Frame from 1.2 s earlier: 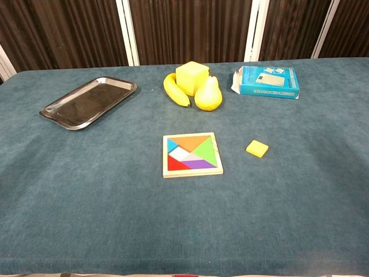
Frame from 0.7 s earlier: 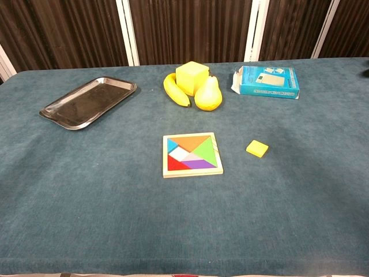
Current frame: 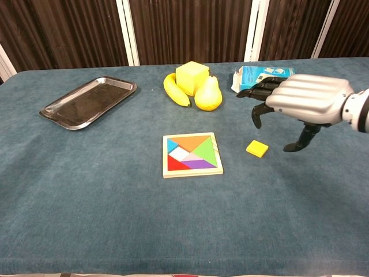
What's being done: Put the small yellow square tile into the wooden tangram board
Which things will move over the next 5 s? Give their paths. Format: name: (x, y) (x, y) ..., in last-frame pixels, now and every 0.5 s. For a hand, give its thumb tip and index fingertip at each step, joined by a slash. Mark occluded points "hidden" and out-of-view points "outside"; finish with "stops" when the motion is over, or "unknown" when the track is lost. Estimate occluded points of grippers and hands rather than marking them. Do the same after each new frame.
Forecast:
small yellow square tile: (257, 148) (257, 148) (257, 148) (257, 148) (245, 144) (198, 134) (180, 145) (178, 150) stops
five-fingered robot hand: (284, 149)/(259, 128) (266, 153)/(252, 143) (268, 154)/(253, 143) (265, 153)/(253, 143) (254, 148)/(242, 137) (206, 139)/(194, 126) (187, 150)/(177, 138) (185, 154)/(175, 143) (184, 156)/(174, 145) (185, 154)/(171, 140) (186, 151)/(168, 133)

